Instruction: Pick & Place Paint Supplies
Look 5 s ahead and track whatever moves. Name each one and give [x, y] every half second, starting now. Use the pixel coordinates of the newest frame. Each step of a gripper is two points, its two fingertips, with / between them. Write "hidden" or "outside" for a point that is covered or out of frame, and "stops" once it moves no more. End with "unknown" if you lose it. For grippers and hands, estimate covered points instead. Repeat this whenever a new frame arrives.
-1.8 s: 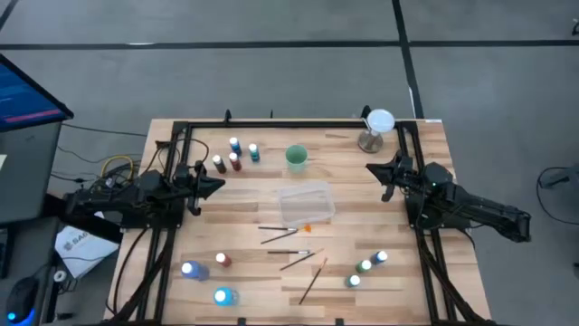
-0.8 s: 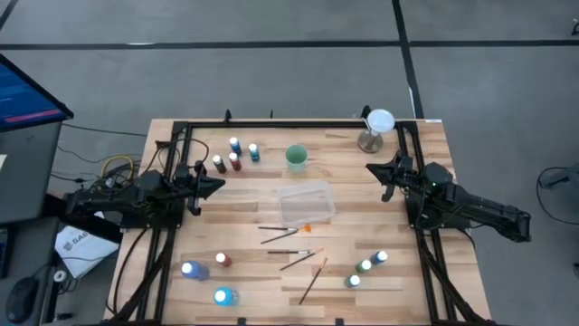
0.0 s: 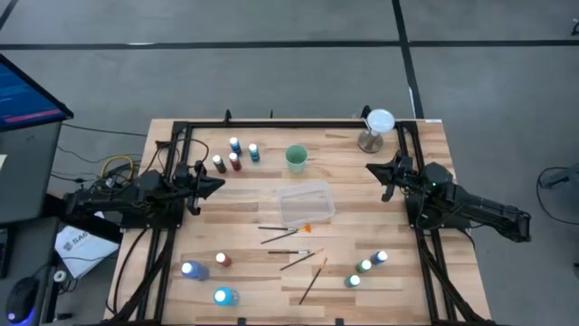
robot's left gripper: [225, 181]/[225, 181] [224, 180]/[224, 180] [224, 180]/[224, 180] [218, 173]/[218, 173] [202, 143]/[202, 143] [246, 148]/[249, 155] [245, 137]/[251, 147] [255, 143]/[259, 152] stops
robot's right gripper: [366, 165]/[366, 165] [368, 162]/[368, 162] [366, 154]/[367, 148] [331, 141]/[335, 128] [391, 132]/[392, 120] [430, 144]/[427, 132] [428, 144]/[426, 133] stops

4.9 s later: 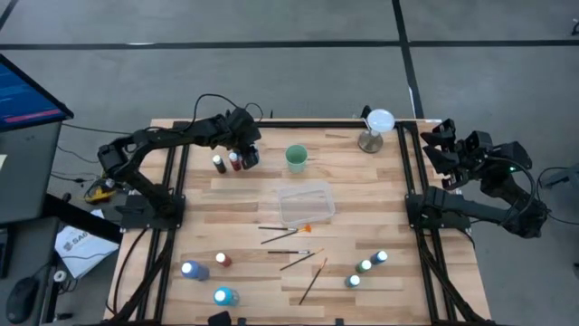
teal paint bottle with white cap: [254, 152] [267, 154] [296, 167] [314, 186] [317, 188] stops
robot's left gripper: [254, 145]/[256, 150] [262, 141]/[264, 146] [293, 155]/[295, 162] [314, 177]/[316, 183] [319, 185]/[320, 191] [321, 184]/[322, 190] [321, 183]/[322, 189] [321, 183]/[322, 190] [321, 183]/[322, 191] [324, 180]/[325, 193] [275, 131]/[282, 142]

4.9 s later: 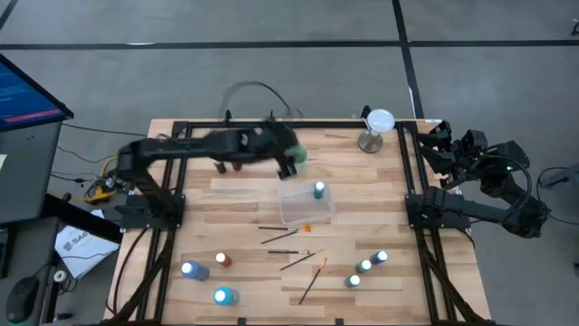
robot's left gripper: [288, 136]/[294, 149] [236, 129]/[246, 135] [237, 134]/[246, 140] [232, 136]/[242, 142] [230, 138]/[240, 144] [234, 135]/[244, 141] [230, 134]/[240, 140] [229, 138]/[239, 144] [234, 139]/[238, 142] [234, 139]/[238, 142] [237, 136]/[241, 138]

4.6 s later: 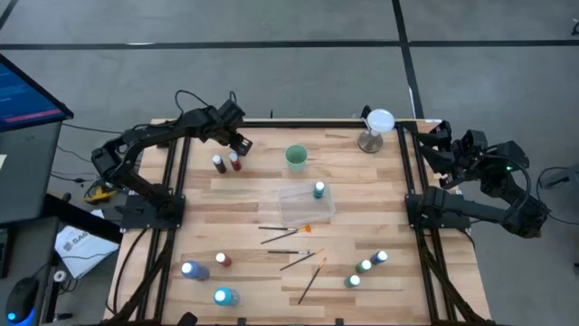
blue paint bottle with white cap: [238, 144] [246, 146] [255, 147] [263, 150] [273, 153] [292, 162] [310, 182] [315, 197] stops
robot's left gripper: [234, 139]/[239, 141] [238, 136]/[242, 139] [246, 139]/[251, 141] [253, 141]/[257, 144] [263, 143]/[267, 146] [278, 148]/[280, 151] [306, 174]/[308, 179] [309, 189]/[312, 194] stops

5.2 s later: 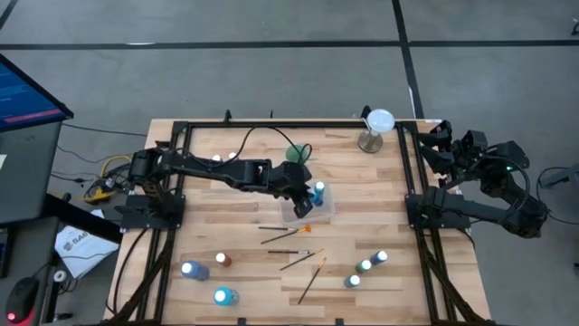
robot's left gripper: [309, 189]/[313, 194] [309, 184]/[312, 190] [310, 189]/[312, 194] [312, 193]/[314, 198] [314, 189]/[316, 195] [312, 190]/[314, 196] [311, 189]/[313, 195] [311, 196]/[313, 202] [311, 198]/[313, 204] [314, 199]/[316, 205] [318, 198]/[320, 204]

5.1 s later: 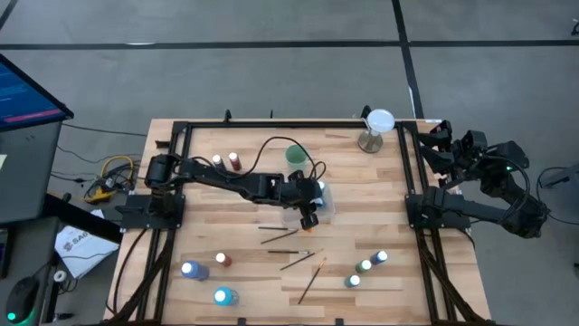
robot's left gripper: [318, 198]/[320, 204] [318, 197]/[320, 203] [318, 197]/[320, 203] [319, 196]/[321, 203] [320, 194]/[323, 201] [323, 195]/[325, 202] [323, 192]/[326, 204] [287, 135]/[294, 148] [238, 138]/[245, 148] [237, 145]/[242, 156] [233, 148]/[240, 160]

